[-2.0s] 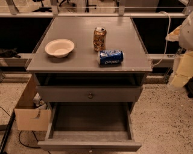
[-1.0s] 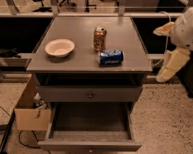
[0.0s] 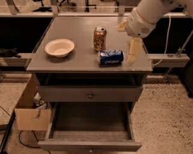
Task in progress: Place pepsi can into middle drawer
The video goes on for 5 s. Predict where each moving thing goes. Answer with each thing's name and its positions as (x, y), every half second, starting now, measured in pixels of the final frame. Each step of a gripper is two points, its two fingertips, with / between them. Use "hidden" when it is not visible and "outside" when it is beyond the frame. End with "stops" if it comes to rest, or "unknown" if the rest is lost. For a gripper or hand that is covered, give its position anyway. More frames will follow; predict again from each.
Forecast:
blue Pepsi can: (111, 57) (111, 57) (111, 57) (111, 57) (111, 57) (111, 57) (111, 57) (110, 57) (110, 57) (112, 57) (119, 55)
robot gripper with yellow fingers: (128, 64)/(115, 29) (129, 61)/(116, 29) (127, 61)/(115, 31) (124, 63)/(114, 35) (122, 65)/(113, 39) (119, 66)/(112, 44) (117, 68)/(112, 48) (114, 65)/(113, 51) (114, 64)/(113, 51) (116, 64)/(115, 50) (123, 63)/(122, 49)

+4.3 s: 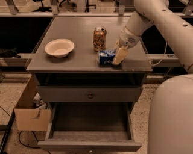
blue Pepsi can: (110, 57) (117, 56) (123, 54) (131, 57) (135, 73) (127, 93) (123, 99) (118, 104) (108, 118) (101, 128) (99, 128)
robot gripper with yellow fingers: (114, 64)/(113, 51) (121, 63)/(120, 49) (128, 63)/(127, 47) (136, 67)/(135, 49) (139, 84)/(140, 64) (130, 105)/(131, 85) (126, 112)/(127, 92) (120, 116)/(122, 97) (110, 129)/(113, 111) (103, 138)/(106, 122) (100, 137)/(103, 122)

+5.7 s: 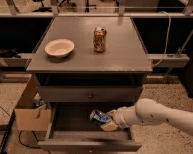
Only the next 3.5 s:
blue Pepsi can: (101, 118) (98, 118) (96, 118) (94, 120) (93, 121) (93, 122) (93, 122) (95, 124)
robot gripper with yellow fingers: (101, 127)/(105, 114) (99, 127)/(102, 114) (96, 125)/(100, 114) (94, 127)/(99, 117) (93, 128)/(98, 118) (93, 128)/(98, 118) (93, 128)/(98, 118) (93, 135)/(100, 114)

